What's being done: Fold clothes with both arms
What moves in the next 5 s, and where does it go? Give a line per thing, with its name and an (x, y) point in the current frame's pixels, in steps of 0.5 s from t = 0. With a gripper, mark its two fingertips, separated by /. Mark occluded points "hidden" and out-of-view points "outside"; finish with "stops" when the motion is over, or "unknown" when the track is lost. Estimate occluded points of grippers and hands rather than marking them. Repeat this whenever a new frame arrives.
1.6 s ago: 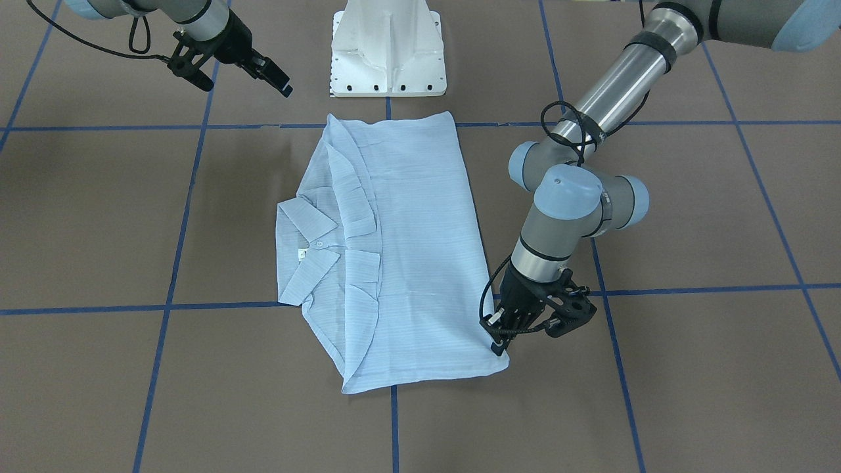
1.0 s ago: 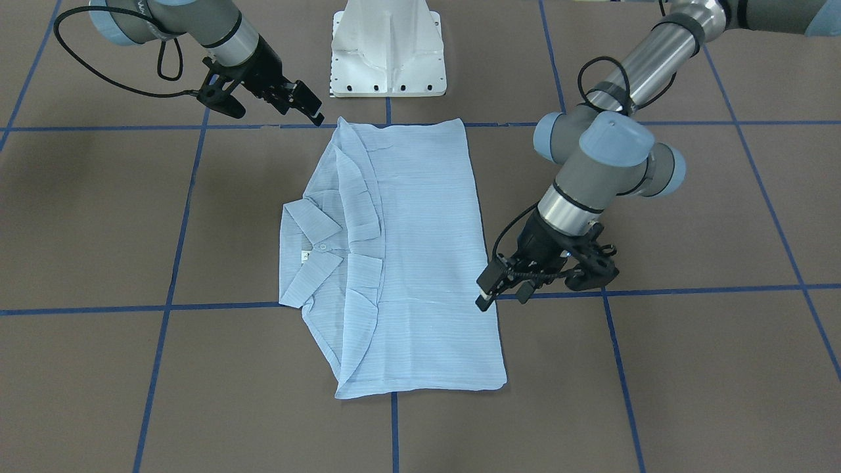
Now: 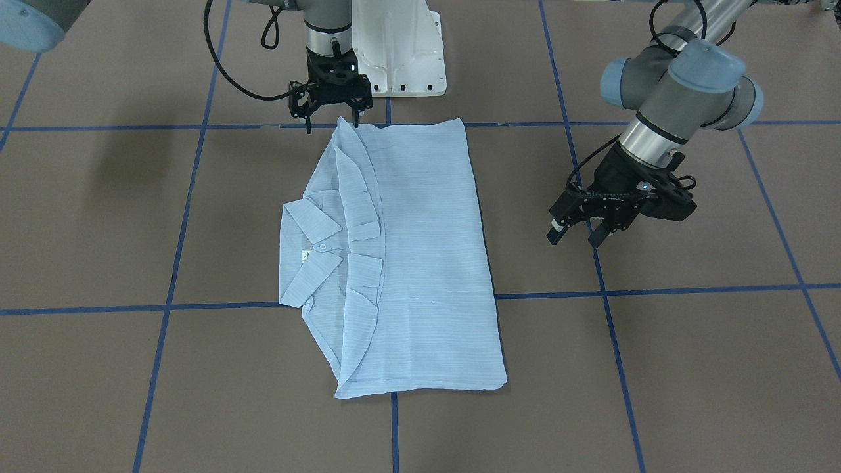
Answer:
robot's right gripper: (354, 127)/(311, 133) (360, 135)/(321, 143) (369, 143)/(333, 151) (365, 148)/(330, 156) (357, 152)/(322, 160) (314, 154)/(277, 162) (283, 145)/(243, 153) (318, 156)/(276, 164) (345, 184)/(304, 192) (335, 200)/(293, 208) (323, 197)/(280, 207)

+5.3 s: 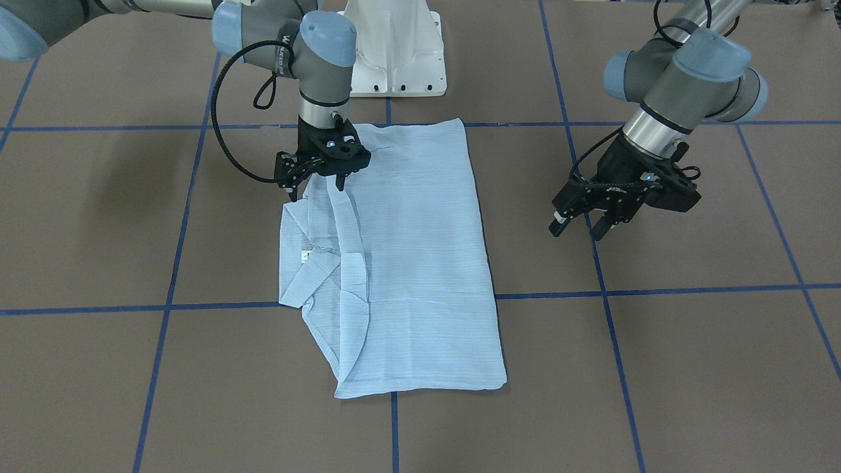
robot's right gripper: (337, 190)/(295, 200) (349, 182)/(308, 192) (339, 191)/(298, 200) (305, 203)/(263, 212) (296, 184)/(250, 191) (336, 163)/(292, 157) (365, 142)/(335, 125) (363, 144)/(345, 123) (359, 148)/(342, 127) (355, 152)/(339, 132) (354, 151)/(341, 134)

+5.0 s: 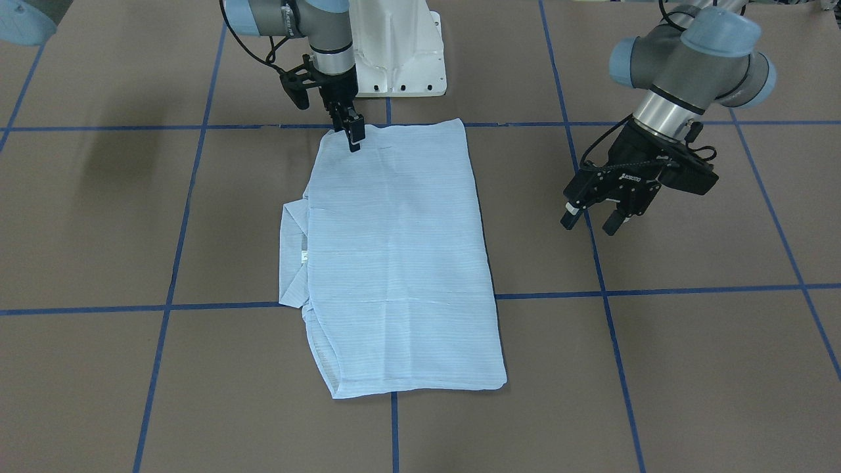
light blue collared shirt: (396, 261) (396, 261) (396, 261) (396, 261) (396, 261) (396, 261) (396, 261) (396, 261) (395, 260) (394, 253) (392, 238)
robot's left gripper: (605, 234)/(566, 228) (608, 232)/(569, 226) (608, 230)/(570, 224) (597, 223)/(562, 220) (515, 170)/(490, 174) (477, 128)/(455, 137) (469, 120)/(448, 129) (462, 124)/(448, 131) (454, 127)/(454, 127) (445, 108)/(445, 108) (431, 64)/(431, 64)
robot's right gripper: (355, 151)/(341, 134) (355, 148)/(343, 135) (350, 140)/(349, 140) (349, 139)/(349, 139) (350, 138)/(350, 138) (351, 138)/(350, 137) (351, 138)/(350, 138) (350, 138)/(350, 138) (350, 138)/(350, 137) (344, 129)/(343, 128) (332, 107)/(332, 107)

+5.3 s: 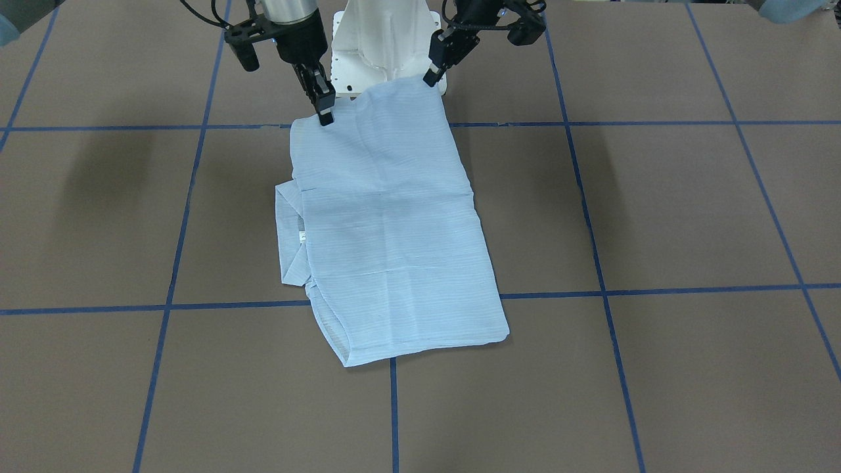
light blue collared shirt: (390, 229) (393, 246) (396, 263) (398, 280) stops
robot's left gripper: (429, 84)/(429, 84) (452, 164)/(452, 164) (468, 238)/(468, 238) (487, 288)/(486, 288) (502, 319)/(501, 319) (539, 331)/(513, 343) (557, 312)/(525, 319) (641, 273)/(600, 268) (805, 259)/(748, 243) outside/(811, 210) outside/(811, 192)
robot's right gripper: (328, 124)/(327, 124) (332, 185)/(332, 184) (354, 250)/(354, 250) (359, 302)/(359, 301) (365, 336)/(357, 327) (346, 380)/(309, 346) (277, 372)/(236, 343) (107, 335)/(64, 316) outside outside outside

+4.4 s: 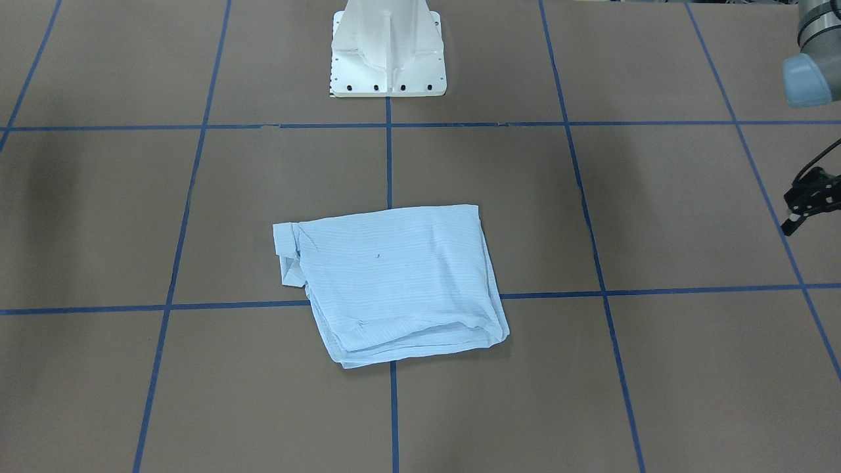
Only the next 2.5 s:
robot's left gripper: outside/(805, 222) outside/(811, 195) outside/(825, 184) outside outside outside

